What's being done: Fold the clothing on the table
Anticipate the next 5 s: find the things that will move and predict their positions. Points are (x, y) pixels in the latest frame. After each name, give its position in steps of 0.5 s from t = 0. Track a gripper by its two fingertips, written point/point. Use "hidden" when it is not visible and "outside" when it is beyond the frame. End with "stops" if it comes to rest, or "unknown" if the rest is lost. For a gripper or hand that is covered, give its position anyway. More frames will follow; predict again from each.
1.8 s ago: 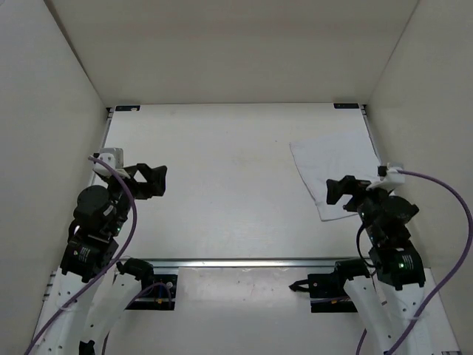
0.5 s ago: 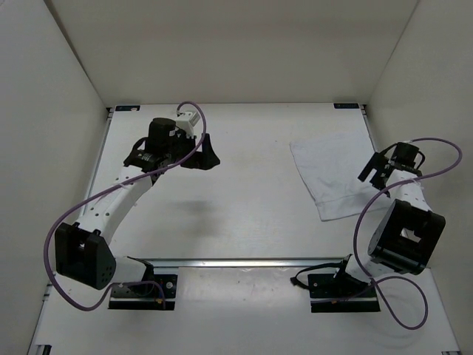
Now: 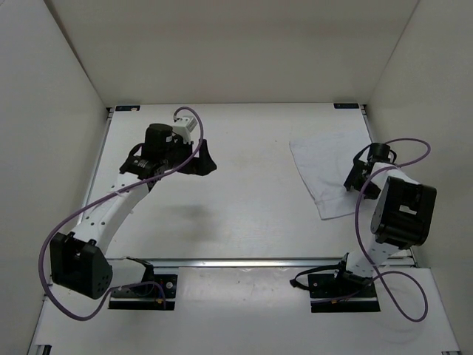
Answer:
white cloth garment: (340, 173) (327, 168) (266, 171) (260, 171) (256, 171) (253, 171) (253, 171) (251, 169) (249, 127) (247, 144) (247, 144)
robot's left gripper: (196, 160)/(217, 164) (187, 160)/(209, 163) (186, 168)/(209, 173) (193, 196)/(213, 197) (202, 202)/(219, 200) (204, 206)/(222, 203) (205, 199)/(219, 197) (213, 200)/(213, 200) (210, 134)/(210, 134) (202, 130)/(202, 130) (203, 175)/(203, 175)
robot's right gripper: (349, 190)/(362, 195) (333, 181)/(333, 182) (260, 185)/(267, 186) (295, 187)/(310, 192) (283, 204)/(294, 207) (283, 206)/(284, 206) (283, 207)/(283, 207) (285, 201)/(285, 201) (288, 120)/(288, 120) (297, 138)/(297, 138) (288, 165)/(289, 165)

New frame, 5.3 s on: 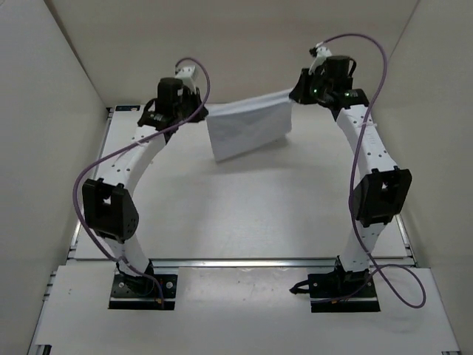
white cloth garment: (249, 124) (245, 149) (242, 174) (241, 173) (241, 163) (242, 153) (241, 154) (240, 163) (237, 192) (238, 210) (240, 211)
robot's left gripper: (208, 111)/(208, 111) (203, 149)/(203, 149) (199, 205)/(199, 205) (203, 156)/(203, 156) (184, 158)/(205, 150) (221, 167)/(225, 166) (218, 173)/(218, 173) (215, 182)/(215, 182) (199, 213)/(199, 213) (192, 226)/(192, 226) (190, 205)/(208, 199)
robot's right gripper: (292, 97)/(292, 97) (296, 157)/(296, 157) (288, 210)/(288, 210) (276, 140)/(276, 140) (273, 136)/(290, 137) (271, 138)/(275, 138) (270, 149)/(270, 149) (271, 158)/(271, 158) (265, 201)/(265, 201) (267, 218)/(278, 218) (273, 224)/(284, 226)

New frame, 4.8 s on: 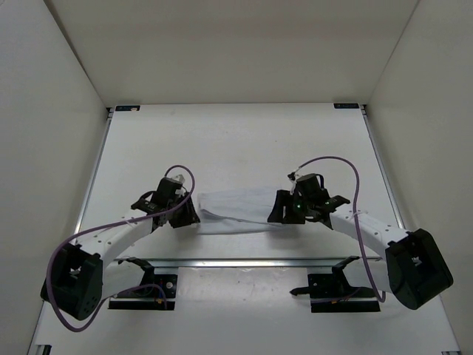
white cloth garment: (239, 211) (242, 211) (242, 211) (240, 209) (242, 205) (240, 91) (236, 160) (231, 205) (229, 203) stops
robot's left gripper: (190, 222)/(199, 219) (197, 202)/(213, 196) (205, 215)/(214, 210) (208, 213)/(211, 212) (206, 196)/(207, 195) (199, 82)/(201, 82) (196, 220)/(198, 220) (194, 203)/(196, 202) (180, 203)/(202, 194) (190, 205)/(191, 204) (185, 211)/(185, 211)
robot's right gripper: (269, 220)/(280, 221) (276, 220)/(287, 222) (276, 218)/(286, 220) (276, 220)/(281, 221) (283, 189)/(283, 189) (293, 85)/(293, 85) (281, 216)/(281, 216) (277, 196)/(277, 196) (262, 184)/(273, 184) (267, 205)/(279, 205) (265, 203)/(274, 202)

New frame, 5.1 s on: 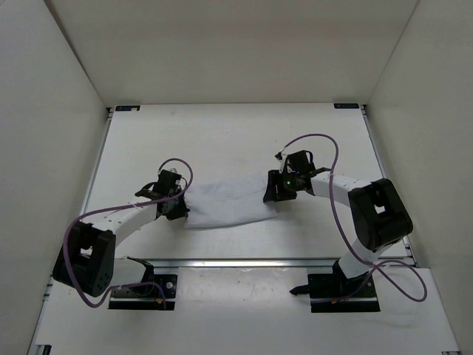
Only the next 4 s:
white cloth garment: (229, 202) (231, 200) (236, 199) (240, 199) (244, 198) (242, 197) (240, 196) (237, 194) (234, 193)
robot's left gripper: (186, 214)/(186, 214) (193, 211)/(193, 211) (221, 203)/(221, 203) (230, 202)/(230, 202) (223, 210)/(223, 210) (207, 190)/(209, 189) (230, 207)/(230, 207) (218, 213)/(218, 213) (183, 176)/(206, 174)
robot's right gripper: (264, 200)/(272, 200) (269, 199)/(269, 199) (251, 171)/(251, 171) (237, 196)/(237, 196) (224, 195)/(235, 193) (246, 185)/(246, 185) (239, 210)/(239, 210) (241, 196)/(243, 195) (275, 168)/(296, 168)

